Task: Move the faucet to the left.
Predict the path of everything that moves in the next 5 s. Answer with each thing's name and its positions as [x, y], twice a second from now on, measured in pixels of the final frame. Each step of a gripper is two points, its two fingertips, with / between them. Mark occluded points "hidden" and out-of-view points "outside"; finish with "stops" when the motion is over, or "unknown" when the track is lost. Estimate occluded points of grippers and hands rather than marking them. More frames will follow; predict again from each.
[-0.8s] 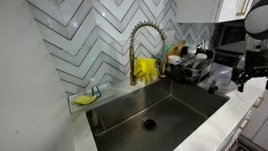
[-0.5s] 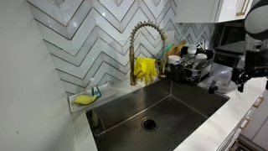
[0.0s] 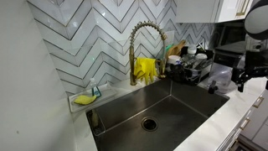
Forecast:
gold spring-neck faucet: [148, 53] [148, 53] [148, 53] [112, 53] [138, 53] [148, 53] [148, 53] [148, 53] [148, 53] [148, 53] [148, 55]
gripper: [266, 90]/[242, 92] [243, 84]/[222, 88] [209, 65]/[195, 72] [198, 60]/[186, 66] [182, 59]/[173, 65] [173, 64]/[165, 68] [169, 67]/[162, 70] [165, 67]/[159, 70] [160, 69]/[158, 70] [161, 69]/[158, 70] [161, 75]/[159, 76]

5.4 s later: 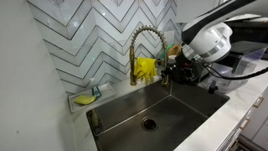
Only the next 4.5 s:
gold spring-neck faucet: [149, 56] [150, 54] [147, 52] [141, 53] [139, 53] stops
gripper: [163, 76]/[161, 77] [165, 71]/[163, 72] [159, 68]/[156, 69] [142, 72]/[140, 74] [136, 74]/[134, 77] [140, 68]/[137, 76] [151, 62]/[145, 71] [167, 60]/[159, 66] [182, 48]/[171, 51] [204, 40]/[196, 39]

